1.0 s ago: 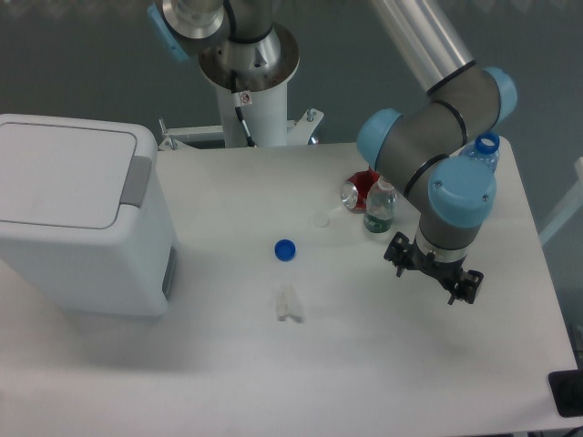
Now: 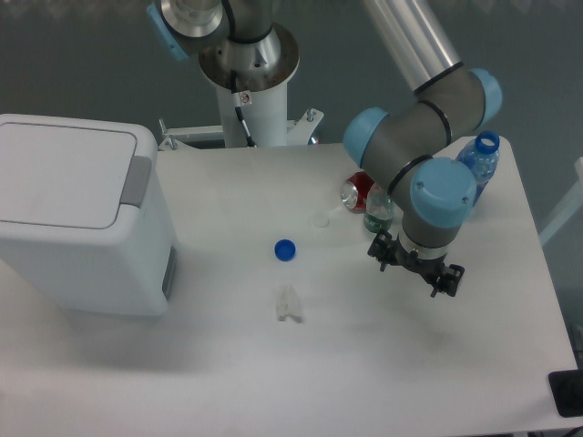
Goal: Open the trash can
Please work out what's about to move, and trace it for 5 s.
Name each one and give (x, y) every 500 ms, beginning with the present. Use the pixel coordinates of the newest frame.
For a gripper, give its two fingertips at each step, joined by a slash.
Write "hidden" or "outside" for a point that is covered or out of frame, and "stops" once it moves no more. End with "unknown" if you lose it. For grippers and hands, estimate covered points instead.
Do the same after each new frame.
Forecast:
white trash can lid: (56, 175) (56, 175) (56, 175) (56, 175) (56, 175) (56, 175) (56, 175) (56, 175) (44, 159) (2, 109) (2, 123)
gripper: (430, 290)/(385, 267) (420, 286)/(372, 267) (355, 282)/(335, 277) (296, 267)/(292, 267) (233, 241)/(233, 241) (176, 208)/(176, 208) (151, 190)/(151, 190) (135, 185)/(135, 185) (137, 186)/(137, 186) (138, 186)/(138, 186) (149, 185)/(140, 182)

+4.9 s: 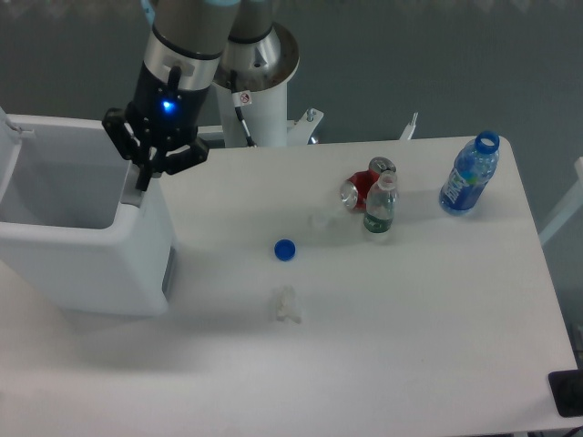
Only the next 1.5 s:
gripper: (141, 185)/(140, 185) (213, 193)/(176, 184) (312, 238)/(251, 233) (393, 265)/(338, 262)

